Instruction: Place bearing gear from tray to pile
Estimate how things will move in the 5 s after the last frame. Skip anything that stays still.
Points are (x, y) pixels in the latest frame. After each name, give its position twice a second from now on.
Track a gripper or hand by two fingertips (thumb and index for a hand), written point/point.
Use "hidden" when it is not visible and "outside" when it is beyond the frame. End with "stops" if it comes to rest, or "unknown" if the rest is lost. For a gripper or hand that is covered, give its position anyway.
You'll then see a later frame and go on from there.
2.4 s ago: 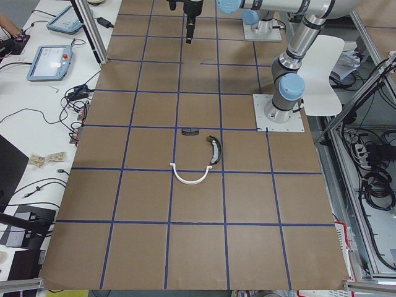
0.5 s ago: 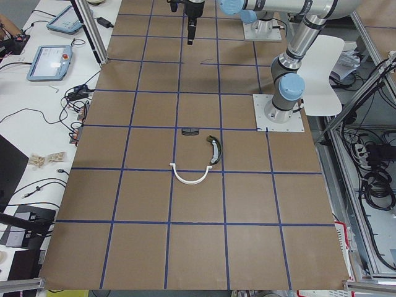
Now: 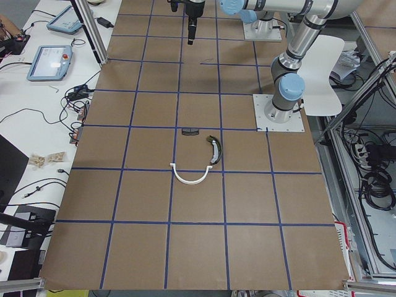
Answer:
small black bearing gear: hidden hidden hidden hidden hidden hidden hidden (178, 27) (183, 50) hidden hidden
robot's left gripper: (190, 45)/(190, 33) (190, 45)/(191, 33) (190, 45)/(191, 32) (190, 45)/(191, 32) (190, 45)/(191, 32) (190, 45)/(191, 32) (190, 45)/(191, 32) (190, 45)/(191, 33) (190, 46)/(191, 33) (191, 56)/(191, 43) (190, 76)/(190, 64)
robot's right gripper: outside outside outside outside outside outside (177, 5)/(176, 4) (178, 31)/(178, 29) (183, 56)/(183, 54) (190, 64)/(190, 62) (189, 63)/(189, 56)

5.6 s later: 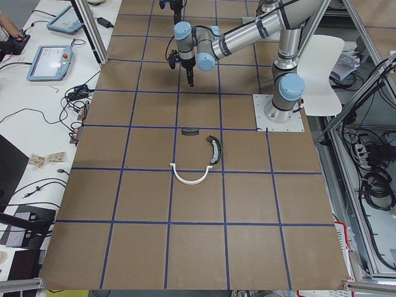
small black bearing gear: hidden hidden (190, 69) (190, 69) (190, 69) (185, 77) (180, 86) (174, 95) (178, 123) (182, 139) (184, 143)
human hand: (16, 36)/(19, 37) outside outside outside (2, 34)/(4, 33) (6, 35)/(9, 34) (11, 35)/(14, 35) (16, 36)/(19, 36) stops
robot's left gripper: (192, 86)/(192, 75) (191, 75)/(191, 64) (191, 70)/(191, 61) (190, 72)/(190, 62) (189, 72)/(189, 65) (186, 71)/(185, 67) (174, 74)/(174, 70) (173, 96)/(174, 92) (178, 132)/(179, 127) (182, 144)/(183, 139) (180, 147)/(182, 134)
robot's right gripper: (180, 30)/(181, 22) (183, 3)/outside outside outside outside outside outside outside outside outside outside

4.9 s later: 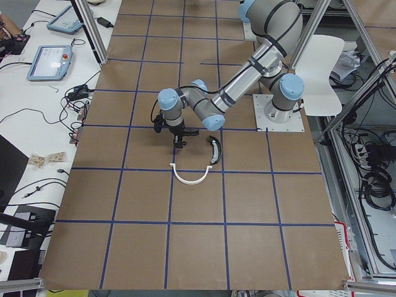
small black bearing gear: hidden hidden hidden hidden hidden (185, 41) (189, 50) (192, 60) (192, 64) (192, 69) (192, 69)
robot's left gripper: (181, 148)/(182, 137) (181, 137)/(183, 122) (184, 102)/(184, 88) (189, 58)/(188, 46) (188, 45)/(189, 33) (188, 45)/(189, 33) (188, 45)/(190, 33) (189, 46)/(190, 34) (188, 51)/(189, 39) (187, 64)/(187, 53) (192, 70)/(191, 60)
robot's right gripper: outside outside outside outside (182, 9)/(183, 8) (184, 34)/(185, 33) (191, 54)/(192, 53) (195, 62)/(195, 61) (190, 57)/(193, 52) (186, 27)/(190, 20) (190, 4)/outside

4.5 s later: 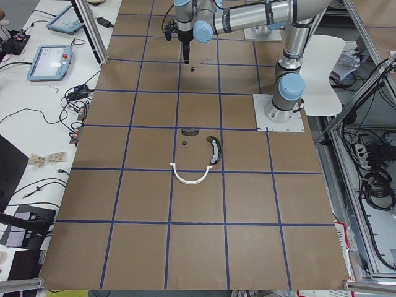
small black bearing gear: (192, 69) (192, 69) (192, 69) (192, 69) (192, 68) (191, 69) (187, 85) (182, 101) (179, 118) (178, 137) (180, 142)
robot's left gripper: (187, 64)/(187, 53) (192, 70)/(191, 60) (192, 73)/(192, 64) (191, 74)/(191, 65) (191, 74)/(191, 71) (190, 71)/(190, 68) (182, 73)/(182, 70) (176, 98)/(176, 95) (177, 124)/(178, 120) (176, 142)/(177, 138) (179, 150)/(179, 146)
robot's right gripper: (186, 28)/(190, 21) (189, 5)/outside outside outside outside stops

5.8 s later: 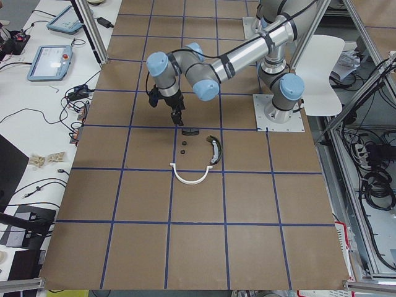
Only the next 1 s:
robot's left gripper: (182, 125)/(183, 110) (190, 73)/(189, 59) (182, 47)/(184, 35)

